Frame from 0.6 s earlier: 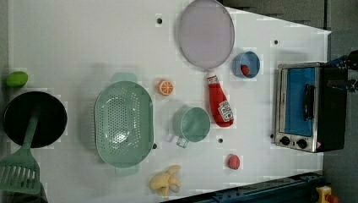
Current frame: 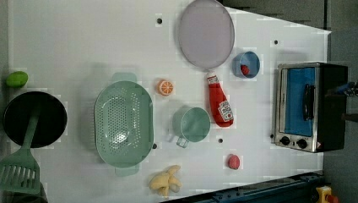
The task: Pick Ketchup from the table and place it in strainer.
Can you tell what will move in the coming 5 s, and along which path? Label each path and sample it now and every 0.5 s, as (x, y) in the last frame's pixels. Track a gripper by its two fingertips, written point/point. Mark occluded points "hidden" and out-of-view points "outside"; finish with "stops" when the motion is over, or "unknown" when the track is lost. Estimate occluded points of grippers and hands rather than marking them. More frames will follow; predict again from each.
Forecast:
red ketchup bottle: (220, 102) (220, 102) (220, 102) (220, 102) (223, 101) (228, 99) (250, 94) (276, 86) (243, 93) (178, 107) (145, 114)
black two-finger gripper: (326, 93)/(342, 117) (292, 97)/(308, 113) (257, 102)/(274, 109) (227, 107)/(244, 107) (219, 112)/(236, 111) (216, 116)/(234, 114) (236, 113)/(257, 110) (259, 109)/(284, 106) (223, 116)/(250, 115) (158, 131)/(183, 131) (125, 136)/(149, 135)

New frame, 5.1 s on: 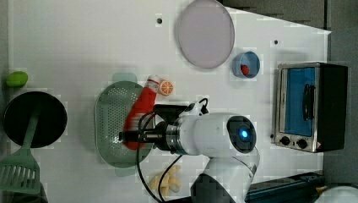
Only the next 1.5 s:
red ketchup bottle: (140, 116) (130, 116) stops
black two-finger gripper: (120, 136)/(144, 136) (149, 108)/(176, 114) (223, 70)/(250, 87) (314, 72)/(328, 100)

